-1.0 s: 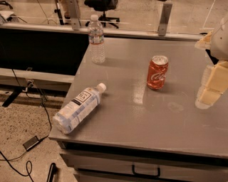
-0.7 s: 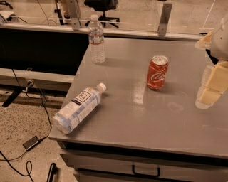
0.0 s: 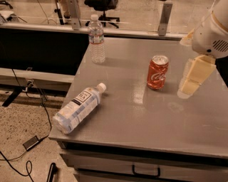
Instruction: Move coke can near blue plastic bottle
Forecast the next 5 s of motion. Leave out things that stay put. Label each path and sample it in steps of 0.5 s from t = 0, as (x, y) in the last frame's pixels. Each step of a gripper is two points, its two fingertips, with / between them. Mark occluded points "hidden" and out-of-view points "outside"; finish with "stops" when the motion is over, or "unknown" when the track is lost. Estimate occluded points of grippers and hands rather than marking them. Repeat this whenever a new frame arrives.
red coke can: (157, 73) (157, 73) (157, 73) (157, 72) (157, 70) (155, 68) (151, 65) (135, 74) (120, 82) (113, 88) (109, 93)
robot gripper: (182, 96)/(180, 43) (167, 86)/(170, 41) (156, 80)/(163, 41) (151, 77)/(157, 50) (150, 74)/(153, 58) (148, 72)/(150, 56) (144, 69)/(145, 52) (129, 77)/(127, 59) (114, 87)/(111, 67) (107, 95)/(102, 73) (101, 102)/(95, 79)

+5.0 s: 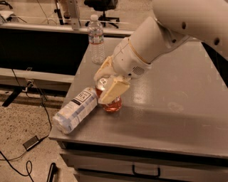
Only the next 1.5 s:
red coke can: (109, 93) (115, 95) stops
robot gripper: (101, 102)/(95, 79) (108, 117)/(94, 68) (118, 116)/(103, 63) (125, 112)/(112, 62)

